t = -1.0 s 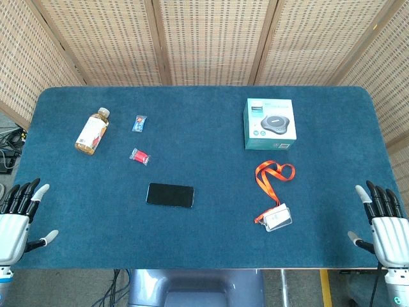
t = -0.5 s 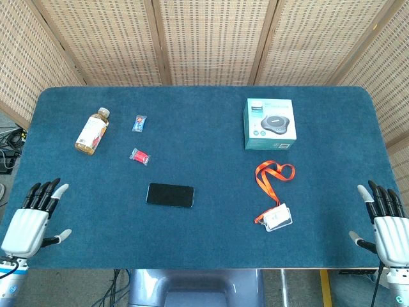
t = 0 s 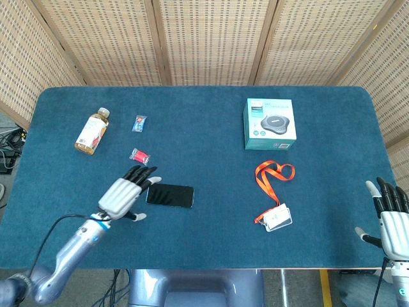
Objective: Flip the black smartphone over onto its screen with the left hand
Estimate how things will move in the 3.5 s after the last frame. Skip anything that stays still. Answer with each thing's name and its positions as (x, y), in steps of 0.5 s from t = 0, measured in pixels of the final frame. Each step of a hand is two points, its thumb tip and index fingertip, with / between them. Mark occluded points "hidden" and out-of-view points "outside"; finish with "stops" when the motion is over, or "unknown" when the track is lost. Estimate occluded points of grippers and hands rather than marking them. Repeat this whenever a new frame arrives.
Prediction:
black smartphone with teal back: (170, 195) (170, 195) (170, 195) (170, 195) (178, 194) (191, 190) (183, 187) (167, 188)
left robot hand: (145, 216)/(160, 178) (174, 209)/(188, 177) (179, 211)/(190, 182) (178, 211)/(188, 184) (185, 209)/(193, 183) (194, 204)/(201, 176) (183, 200)/(186, 172) (162, 198)/(160, 163)
right robot hand: (357, 228)/(367, 182) (363, 227)/(377, 181) (364, 226)/(378, 180) (366, 226)/(380, 180) (365, 227)/(379, 181) (364, 227)/(378, 181) (363, 227)/(376, 181) (359, 228)/(372, 182)

